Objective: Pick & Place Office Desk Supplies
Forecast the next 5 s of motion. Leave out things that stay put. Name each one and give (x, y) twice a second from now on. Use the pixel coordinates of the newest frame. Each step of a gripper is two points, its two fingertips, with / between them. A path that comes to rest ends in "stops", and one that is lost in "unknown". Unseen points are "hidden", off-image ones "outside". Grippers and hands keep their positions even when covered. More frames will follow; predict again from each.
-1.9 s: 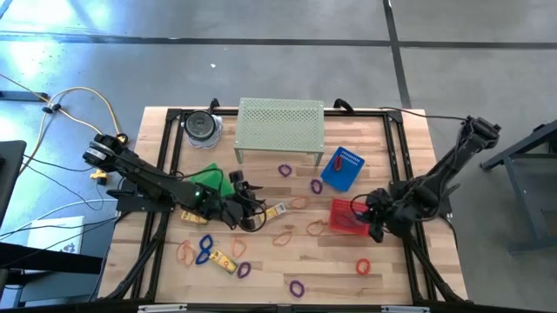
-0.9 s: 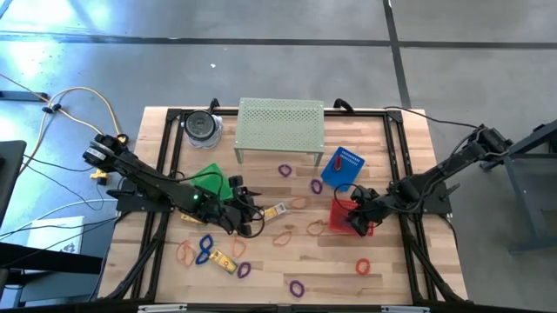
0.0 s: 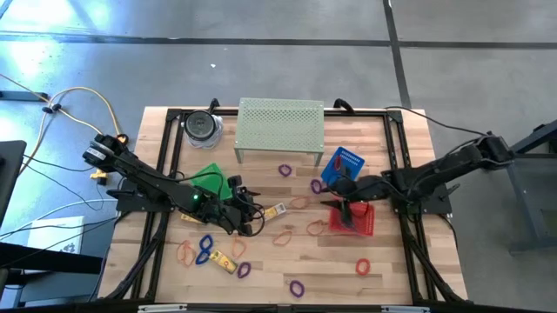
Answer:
purple hair tie: (285, 170) (285, 170) (285, 170) (285, 170) (285, 170) (285, 170) (286, 177) (286, 185) (287, 193) (292, 199) (297, 204)
robot's left gripper: (261, 195)/(263, 206) (278, 190)/(278, 201) (286, 174)/(286, 184) (286, 170)/(287, 179) (283, 168)/(286, 177) (280, 176)/(282, 182) (279, 180)/(279, 181) (283, 192)/(283, 192) (289, 204)/(289, 204) (292, 212)/(292, 212) (296, 207)/(296, 208)
robot's right gripper: (319, 202)/(320, 192) (319, 215)/(318, 205) (323, 226)/(321, 215) (319, 227)/(317, 216) (319, 227)/(317, 216) (319, 227)/(317, 216) (319, 227)/(317, 216) (319, 227)/(317, 216) (319, 227)/(317, 216) (305, 216)/(307, 200) (301, 213)/(302, 194)

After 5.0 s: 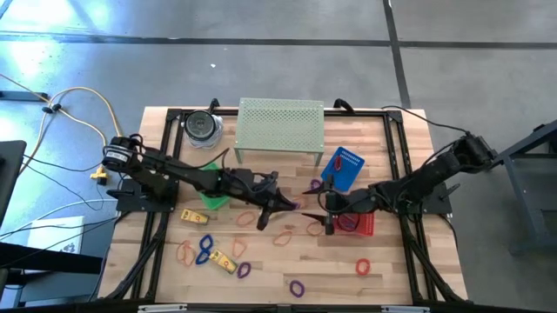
purple hair tie: (297, 204) (298, 204) (300, 204) (301, 203) (302, 201) hidden hidden hidden hidden (336, 177) (335, 177)
robot's left gripper: (296, 207)/(296, 208) (297, 203)/(297, 203) (297, 203)/(297, 203) (297, 203)/(297, 204) (297, 205)/(295, 217) (290, 204)/(289, 215) (286, 205)/(285, 215) (282, 208)/(281, 218) (282, 210)/(281, 220) (281, 207)/(280, 217) (252, 208)/(248, 219)
robot's right gripper: (301, 213)/(302, 194) (298, 209)/(297, 192) (291, 211)/(290, 201) (292, 208)/(292, 208) (294, 207)/(294, 207) (320, 188)/(320, 188) (344, 172)/(345, 171) (341, 172)/(341, 172) (339, 171)/(345, 165) (337, 173)/(344, 164) (319, 205)/(322, 192)

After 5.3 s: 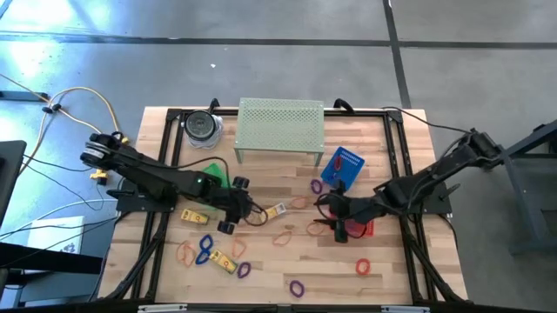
orange rubber band: (245, 218) (245, 218) (245, 218) (246, 218) (246, 218) hidden (277, 203) (282, 198) stops
robot's left gripper: (251, 205)/(248, 215) (248, 207)/(246, 217) (248, 204)/(247, 213) (244, 208)/(243, 212) (246, 205)/(246, 205) (259, 199)/(259, 199) (276, 195)/(276, 195) stops
robot's right gripper: (313, 220)/(313, 206) (307, 223)/(308, 209) (307, 223)/(307, 209) (309, 231)/(308, 217) (309, 232)/(307, 218) (305, 233)/(304, 219) (298, 218)/(299, 204) (283, 208)/(287, 195) (279, 203)/(282, 191) (280, 197)/(280, 196) (280, 198)/(280, 198)

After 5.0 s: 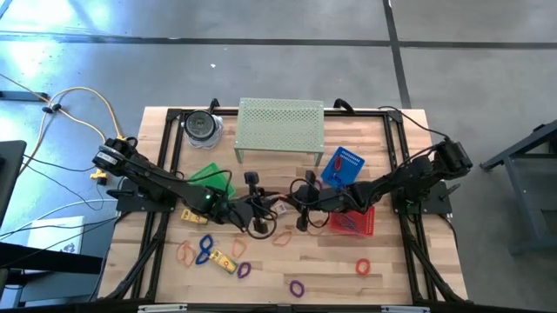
orange rubber band: (282, 197) (294, 193) (329, 203) (336, 208) (343, 212) (349, 215) stops
robot's left gripper: (280, 193)/(281, 197) (281, 195)/(283, 207) (280, 202)/(282, 213) (274, 207)/(274, 218) (266, 208)/(267, 219) stops
robot's right gripper: (280, 198)/(280, 198) (294, 193)/(294, 193) (329, 206)/(329, 206) (356, 213)/(356, 213) (357, 217)/(357, 217) (353, 217)/(359, 209) (340, 212)/(345, 201) (317, 207)/(318, 194) (313, 195)/(313, 183) (314, 197)/(315, 186) (321, 195)/(322, 184)

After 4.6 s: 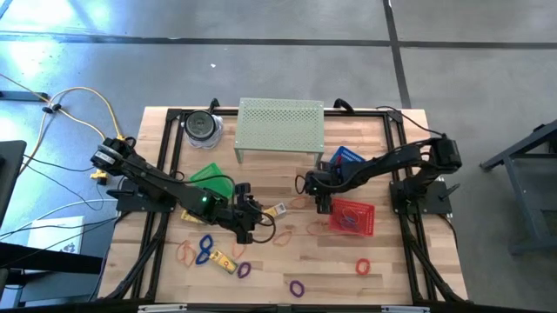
purple hair tie: hidden hidden hidden hidden hidden hidden hidden (317, 186) (333, 187) (357, 183) (356, 168)
robot's left gripper: (263, 206)/(263, 218) (263, 206)/(263, 218) (263, 206)/(263, 218) (263, 206)/(263, 218) (263, 206)/(263, 218) (263, 206)/(263, 218) (263, 206)/(263, 218) (262, 206)/(263, 218) (260, 210)/(261, 221) (260, 219)/(261, 231) (264, 210)/(264, 221)
robot's right gripper: (314, 197)/(315, 186) (322, 195)/(322, 184) (317, 197)/(317, 186) (314, 198)/(314, 187) (314, 200)/(315, 189) (314, 197)/(315, 191) (315, 192)/(315, 192) (317, 191)/(317, 190) (339, 195)/(339, 195) (359, 188)/(359, 188) (354, 171)/(355, 171)

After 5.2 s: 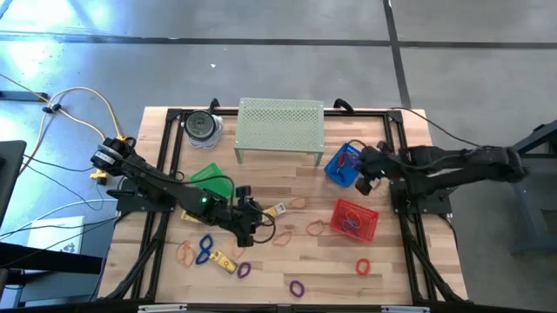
purple hair tie: (355, 163) (346, 167) stops
robot's right gripper: (354, 167)/(354, 167) (349, 168)/(349, 168) (344, 168)/(350, 161) (343, 170)/(350, 162) (340, 180)/(343, 168) (335, 182)/(338, 168) (335, 196)/(338, 181) (321, 224)/(323, 208) stops

